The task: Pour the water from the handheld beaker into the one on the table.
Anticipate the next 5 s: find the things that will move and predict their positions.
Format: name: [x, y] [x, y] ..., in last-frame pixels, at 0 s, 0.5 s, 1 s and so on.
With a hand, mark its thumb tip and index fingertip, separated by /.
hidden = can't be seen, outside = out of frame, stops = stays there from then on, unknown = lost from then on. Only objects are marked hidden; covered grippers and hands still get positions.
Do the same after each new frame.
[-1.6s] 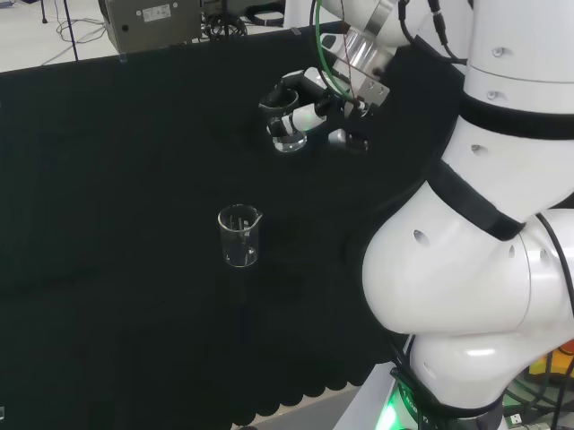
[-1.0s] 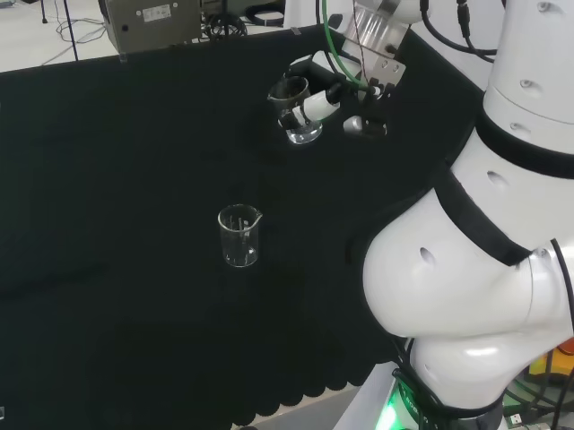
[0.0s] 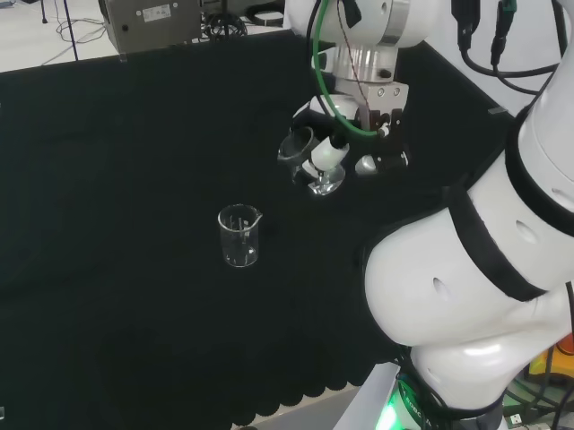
clear glass beaker: [311, 162] [299, 175] [286, 188] [277, 196] [275, 197] [268, 197] [262, 197] [266, 200] stops
five-fingered robot hand: [300, 179]/[295, 136] [290, 194]/[282, 153] [280, 210]/[269, 170] [272, 218]/[262, 179] [270, 220]/[260, 181] [263, 220]/[255, 181] [256, 221]/[249, 181] [261, 222]/[253, 184] stops

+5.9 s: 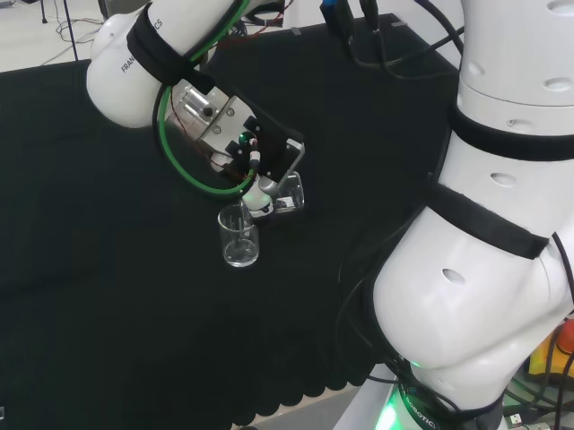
clear glass beaker: [270, 195] [268, 195] [266, 194] [263, 193] [261, 193] [260, 195] [260, 195] [261, 193] [266, 189] [272, 185] [280, 176]
five-fingered robot hand: [264, 220]/[256, 181] [261, 221]/[253, 181] [259, 221]/[251, 181] [256, 222]/[249, 181] [253, 222]/[247, 181] [253, 223]/[246, 182] [253, 223]/[246, 183] [254, 219]/[248, 179] [260, 212]/[254, 173] [265, 205]/[260, 167] [274, 193]/[267, 157]

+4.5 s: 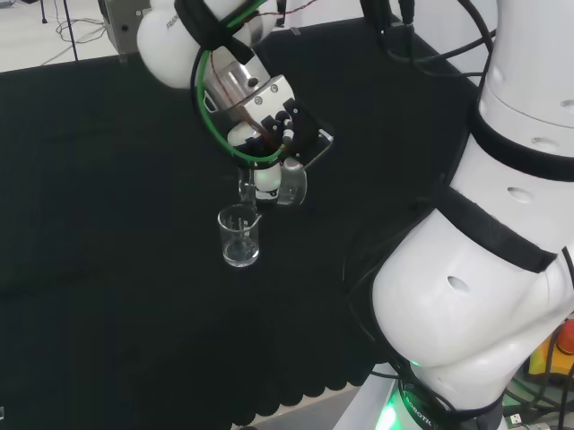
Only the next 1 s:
clear glass beaker: [272, 185] [280, 176] [272, 170]
five-fingered robot hand: [265, 205]/[260, 167] [274, 193]/[267, 157] [267, 191]/[258, 151]

